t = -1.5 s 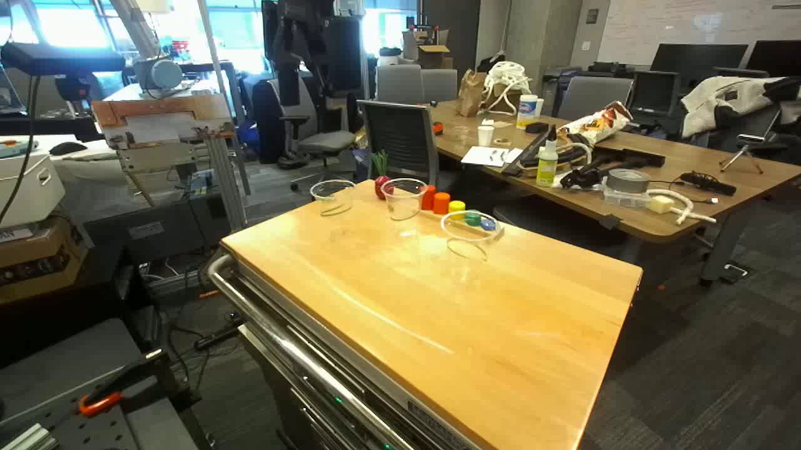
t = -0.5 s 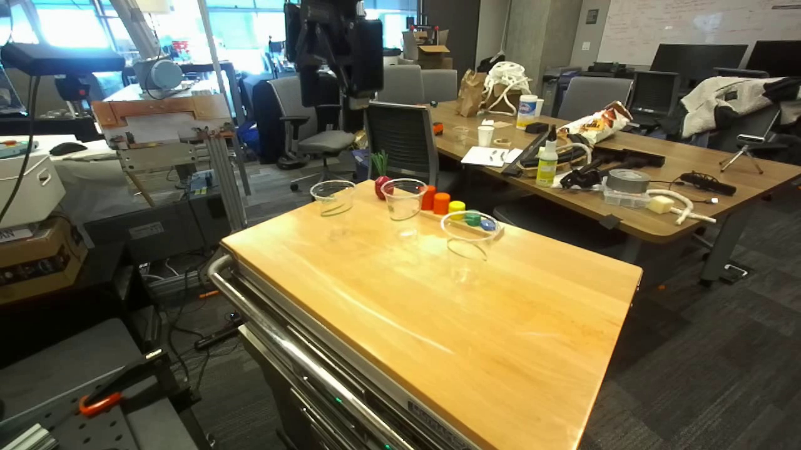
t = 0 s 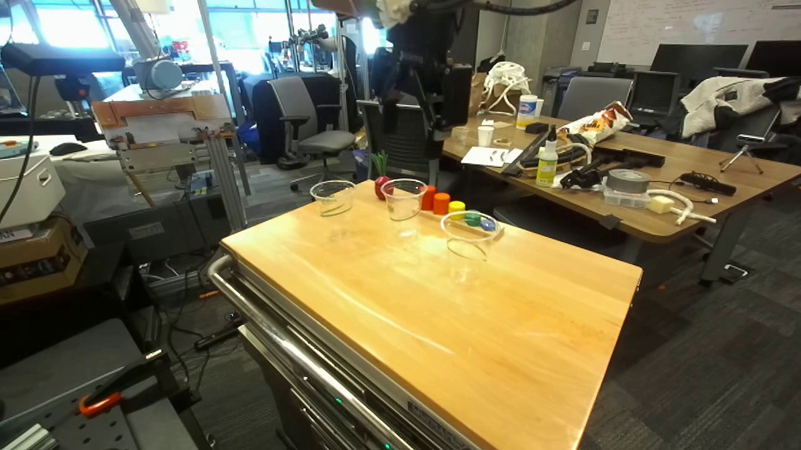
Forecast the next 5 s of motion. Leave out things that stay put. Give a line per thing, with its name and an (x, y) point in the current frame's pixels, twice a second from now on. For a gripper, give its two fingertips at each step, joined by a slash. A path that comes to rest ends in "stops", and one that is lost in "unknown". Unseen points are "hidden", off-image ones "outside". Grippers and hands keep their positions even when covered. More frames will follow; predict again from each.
clear plastic cup: (468, 244) (468, 244) (468, 244) (467, 243) (466, 242) (460, 233) (440, 189) (419, 146) (401, 138) (393, 158) (397, 189)
gripper: (432, 160)/(391, 137) (478, 201)/(435, 179) (495, 237)/(454, 213) (508, 250)/(468, 225) (488, 259)/(471, 244) (479, 241)/(477, 239) (481, 217)/(479, 216) (442, 129)/(441, 128) (410, 132)/(408, 130) (405, 157)/(404, 156) (410, 177)/(397, 165)

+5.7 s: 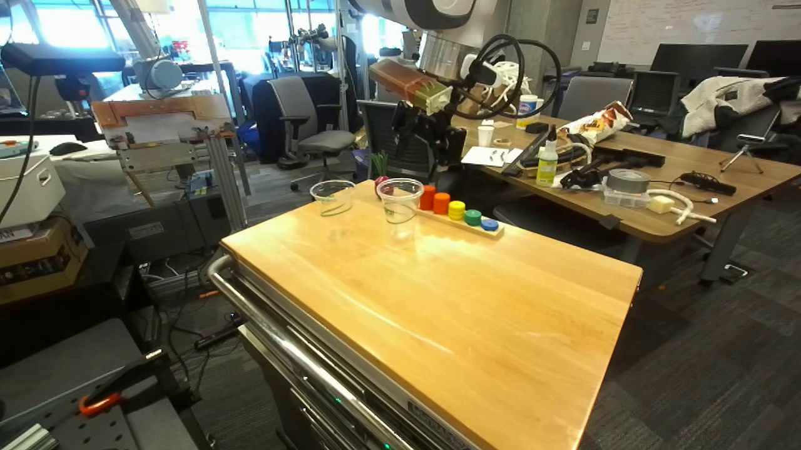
clear plastic cup: (400, 204) (400, 204) (400, 204) (398, 203) (400, 202) (398, 177) (384, 141) (348, 126) (320, 149) (315, 160) (325, 180)
clear plastic cup: (400, 207) (400, 207) (400, 207) (398, 207) (401, 205) (399, 180) (385, 145) (349, 129) (320, 153) (316, 164) (325, 184)
gripper: (432, 182)/(401, 161) (432, 200)/(401, 179) (422, 213)/(394, 193) (411, 209)/(399, 200) (409, 205)/(407, 203) (414, 183)/(413, 181) (394, 130)/(392, 128) (358, 118)/(356, 117) (325, 146)/(323, 144) (325, 156)/(323, 155) (327, 162)/(325, 160)

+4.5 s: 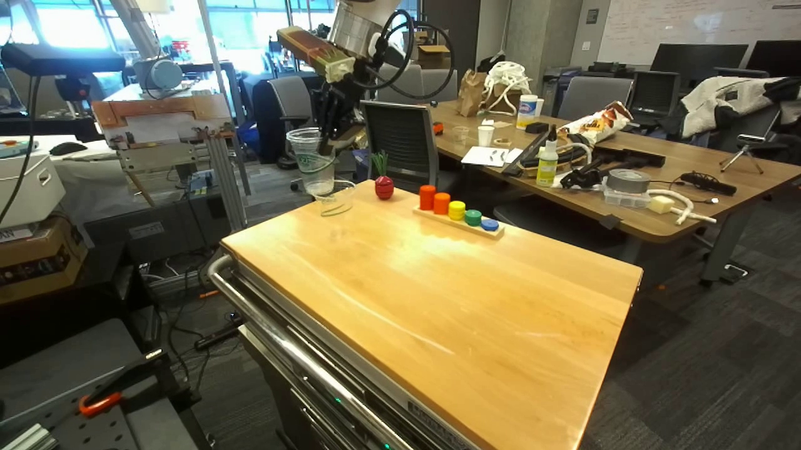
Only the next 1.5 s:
clear plastic cup: (314, 159) (324, 179) (334, 199) (335, 201)
clear plastic cup: (315, 162) (325, 182) (334, 202) (335, 205)
gripper: (325, 156)/(323, 154) (327, 161)/(325, 160) (335, 171)/(327, 164) (356, 168)/(329, 149)

